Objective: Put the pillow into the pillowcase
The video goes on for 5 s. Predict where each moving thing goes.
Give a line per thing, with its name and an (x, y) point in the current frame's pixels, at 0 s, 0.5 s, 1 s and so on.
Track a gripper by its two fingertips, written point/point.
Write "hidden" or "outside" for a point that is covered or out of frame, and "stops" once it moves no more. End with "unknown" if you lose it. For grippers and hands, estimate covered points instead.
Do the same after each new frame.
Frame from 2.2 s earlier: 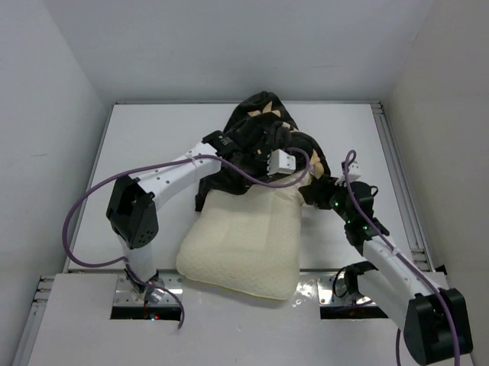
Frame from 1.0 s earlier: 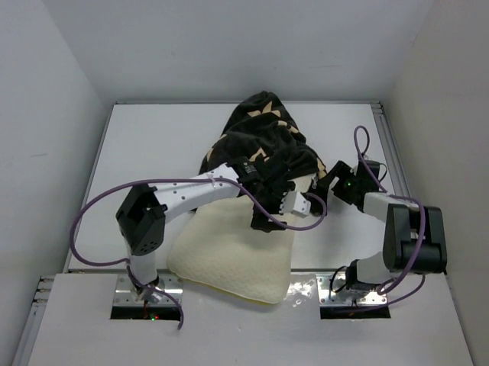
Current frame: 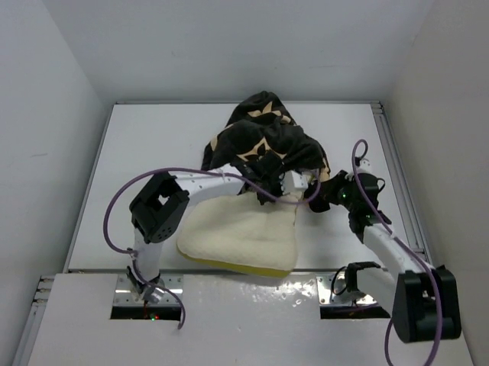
cream pillow with yellow edge: (243, 221) (234, 178) (240, 195) (241, 197) (241, 197) (245, 165) (242, 151) (254, 162) (283, 183) (283, 183) (288, 185)
black pillowcase with tan flowers: (266, 143) (281, 149) (283, 149) (282, 147) (282, 146) (281, 128) (290, 125) (309, 141) (330, 145) stops
robot's left gripper: (273, 197)/(273, 198) (255, 168)/(256, 169) (264, 176)/(267, 184) (254, 203)/(236, 227) (239, 222)/(220, 243) (244, 195)/(244, 198) (240, 159)/(241, 161) (252, 150)/(253, 153) (279, 174)/(282, 198) (229, 101)/(239, 108) (253, 143)/(263, 152)
robot's right gripper: (317, 185)/(317, 185) (311, 207)/(312, 207) (321, 191)/(324, 192) (323, 181)/(340, 184) (325, 178)/(326, 178) (311, 163)/(312, 163) (298, 145)/(298, 145) (294, 176)/(295, 176) (310, 186)/(332, 196) (311, 182)/(333, 195) (309, 189)/(324, 202)

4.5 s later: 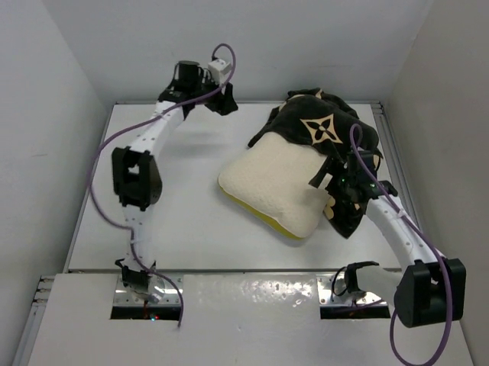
cream pillow with yellow edge: (283, 183) (288, 185) (292, 181) (294, 173) (260, 186) (258, 185) (255, 190) (248, 166) (247, 109) (247, 55) (253, 54)
black pillowcase with tan flowers: (329, 145) (330, 144) (321, 138) (296, 125) (267, 133) (260, 133) (256, 133) (248, 133) (238, 129) (230, 120) (227, 113)
robot's left gripper: (229, 101)/(239, 108) (253, 143)/(263, 152) (268, 152)/(268, 152) (225, 142)/(226, 143) (205, 173)/(205, 174) (195, 176)/(196, 176) (195, 181)/(195, 182) (186, 107)/(187, 107) (156, 75)/(157, 76) (119, 39)/(120, 40) outside
robot's right gripper: (311, 182)/(333, 195) (309, 189)/(324, 202) (321, 191)/(321, 191) (326, 169)/(327, 170) (276, 166)/(296, 177) (318, 191)/(323, 195) (307, 194)/(308, 195) (292, 102)/(292, 102) (331, 81)/(331, 81) (365, 45)/(366, 45) (371, 31)/(371, 31)

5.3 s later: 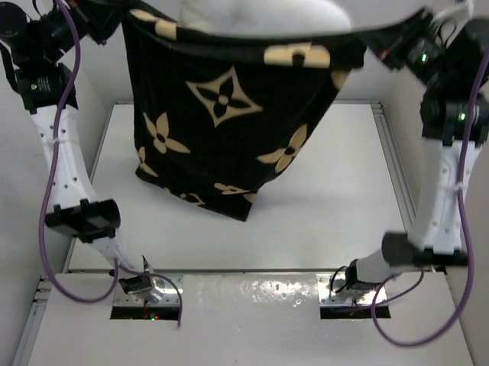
cream pillow with yellow edge: (256, 53) (264, 58) (260, 65) (249, 52) (218, 86) (200, 114) (206, 117) (208, 119) hidden (267, 53) hidden
black pillowcase with tan flowers: (225, 109) (240, 120) (246, 117) (239, 104) (198, 120) (163, 128) (162, 129) (163, 131) (206, 104) (253, 85) (261, 89)
robot's left gripper: (122, 2)/(124, 3) outside outside outside outside (142, 29)/(143, 30) (146, 30)/(148, 31) (144, 33)/(146, 34) outside outside (142, 9)/(144, 10)
robot's right gripper: (363, 33)/(364, 33) (390, 15)/(390, 15) (387, 21)/(387, 21) outside outside (343, 91)/(346, 93) (254, 181)/(271, 185) (231, 188)/(235, 187) (288, 75)/(288, 75) (375, 28)/(376, 28) (365, 19)/(365, 19)

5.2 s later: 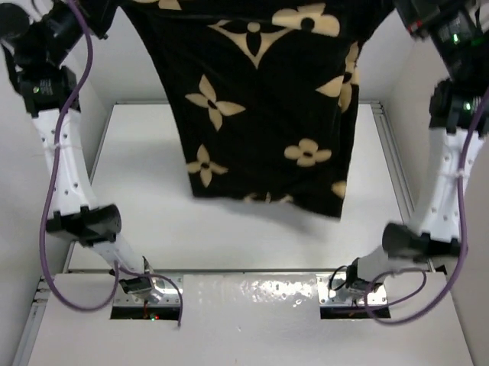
black pillowcase with tan flowers: (261, 91) (263, 93) (275, 85) (273, 83) (270, 99) (275, 81) (265, 101) (274, 65) (248, 118) (258, 98) (265, 65)
robot's left gripper: outside outside outside outside outside outside (150, 12)/(151, 13) outside outside outside/(109, 2) (86, 6)/(89, 8)
robot's right gripper: outside outside outside (405, 1)/(405, 2) (406, 25)/(406, 25) (416, 32)/(416, 32) (394, 56)/(394, 56) (430, 11)/(429, 11) (443, 17)/(444, 17) (436, 21)/(436, 22) (438, 22)/(438, 23)

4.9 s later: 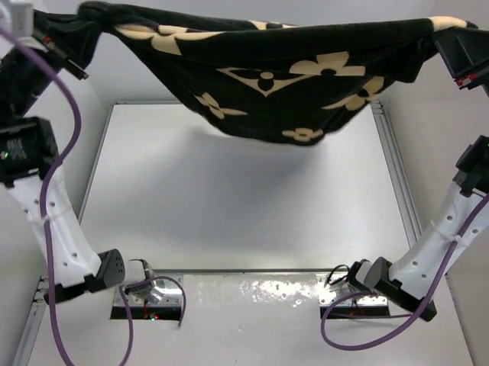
black pillowcase with tan flowers: (271, 71) (252, 121) (256, 137) (261, 143) (266, 157) (267, 177) (267, 181) (242, 179) (234, 185) (232, 186) (218, 172)
robot's left gripper: (97, 13)/(100, 15) outside (117, 23)/(119, 24) (177, 68)/(178, 69) (198, 45)/(199, 45) (226, 107)/(245, 119) (214, 181)/(224, 198) (157, 126)/(179, 139) (153, 149)/(176, 159) (154, 149)/(171, 154) (136, 156)/(137, 156)
robot's right gripper: (436, 24)/(436, 24) (438, 23)/(438, 23) (419, 46)/(419, 46) (343, 102)/(343, 102) (380, 94)/(380, 94) (346, 115)/(369, 129) (303, 162)/(325, 167) (232, 207)/(245, 204) (275, 171)/(300, 175) (309, 192)/(327, 206) (325, 161)/(326, 161)

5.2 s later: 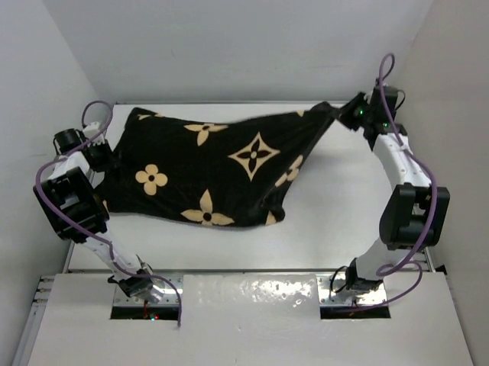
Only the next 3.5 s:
black pillowcase with tan flowers: (212, 166) (208, 165) (208, 165) (215, 167) (233, 171) (239, 173) stops
robot's left gripper: (121, 163)/(122, 163) (126, 168)/(127, 168) (126, 168)/(127, 168) (128, 169)/(129, 169) (152, 172)/(153, 172) (130, 172)/(152, 173) (70, 152)/(98, 149) (70, 155)/(99, 152)
robot's right gripper: (333, 113)/(334, 114) (314, 162)/(334, 174) (273, 194)/(294, 194) (316, 197)/(316, 198) (348, 221)/(351, 227) (363, 199)/(375, 224) (369, 175)/(388, 197) (367, 173)/(388, 193)

